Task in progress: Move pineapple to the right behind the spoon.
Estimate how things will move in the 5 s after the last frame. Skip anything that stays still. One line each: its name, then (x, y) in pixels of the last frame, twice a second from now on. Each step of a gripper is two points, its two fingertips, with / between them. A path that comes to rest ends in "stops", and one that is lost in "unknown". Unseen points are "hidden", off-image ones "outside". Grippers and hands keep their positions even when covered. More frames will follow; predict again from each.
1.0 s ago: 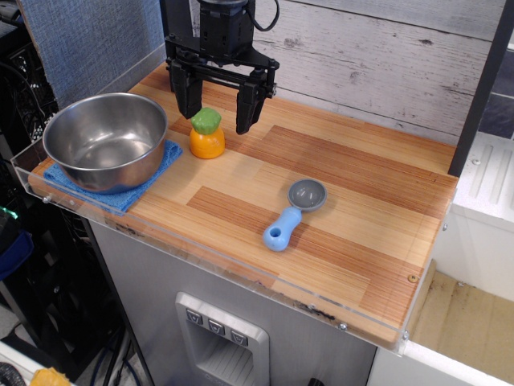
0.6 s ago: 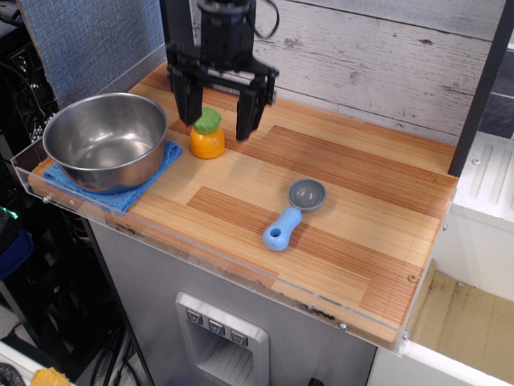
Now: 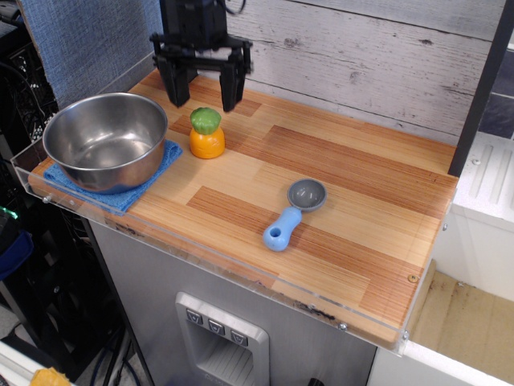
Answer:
orange toy pineapple with green top: (206, 134) (206, 134) (206, 134) (206, 134) (205, 134) (213, 104) (273, 92) (313, 133) (335, 151) stops
black robot gripper: (180, 105)/(228, 111) (176, 103)/(222, 109) (178, 113)/(224, 121) (181, 120)/(226, 128) (187, 125)/(218, 130) (190, 95)/(224, 95) (255, 81)/(287, 85) (295, 120)/(328, 132) (318, 138)/(352, 153) stops

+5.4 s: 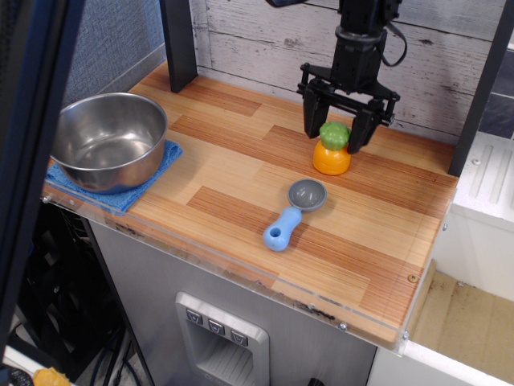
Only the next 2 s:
black robot gripper: (312, 138)/(353, 153) (301, 117)/(345, 130) (290, 97)/(337, 107) (278, 84)/(328, 96) (270, 79)/(322, 93)

